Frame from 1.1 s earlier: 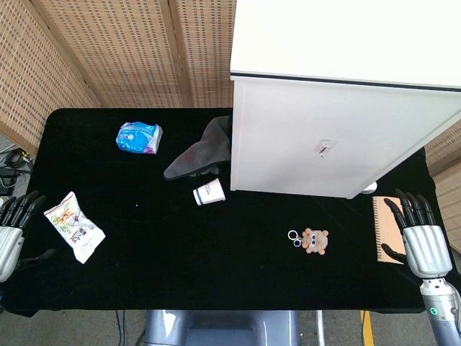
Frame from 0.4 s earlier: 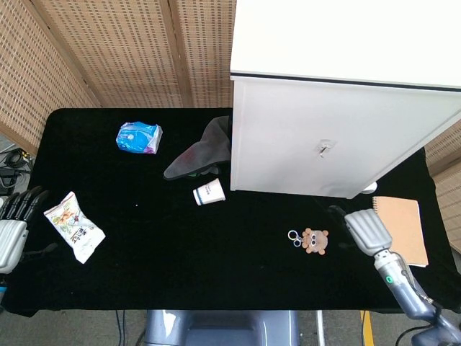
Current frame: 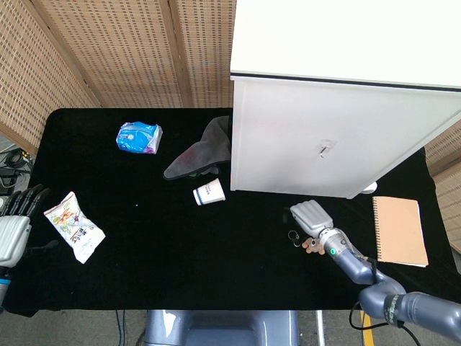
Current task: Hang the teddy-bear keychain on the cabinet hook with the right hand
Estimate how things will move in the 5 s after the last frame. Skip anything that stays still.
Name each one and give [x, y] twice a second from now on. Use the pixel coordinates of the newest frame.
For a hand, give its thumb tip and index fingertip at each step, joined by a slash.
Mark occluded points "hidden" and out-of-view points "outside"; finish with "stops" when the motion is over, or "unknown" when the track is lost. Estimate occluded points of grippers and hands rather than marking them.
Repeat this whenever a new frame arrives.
teddy-bear keychain: [312, 241] [312, 241] [312, 241] [312, 241] [311, 240] [297, 238] [277, 234] [282, 220] [301, 196] [316, 184] [315, 180]
right robot hand: [295, 242]/[285, 221] [286, 236]/[280, 225] [289, 235]/[284, 226] [290, 237]/[287, 232] [289, 235]/[287, 232] [287, 232]/[286, 229] [286, 229]/[284, 225] [298, 213]/[295, 209] [321, 187]/[320, 182] [331, 171]/[331, 165] [326, 164]/[326, 158]

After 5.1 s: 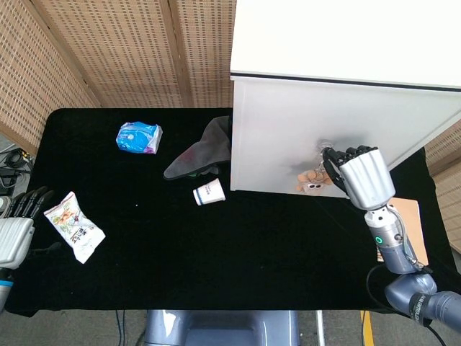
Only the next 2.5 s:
right robot hand: [325, 163]/[324, 157] [319, 159]/[318, 154] [320, 159]/[319, 153] [319, 157]/[318, 151] stops

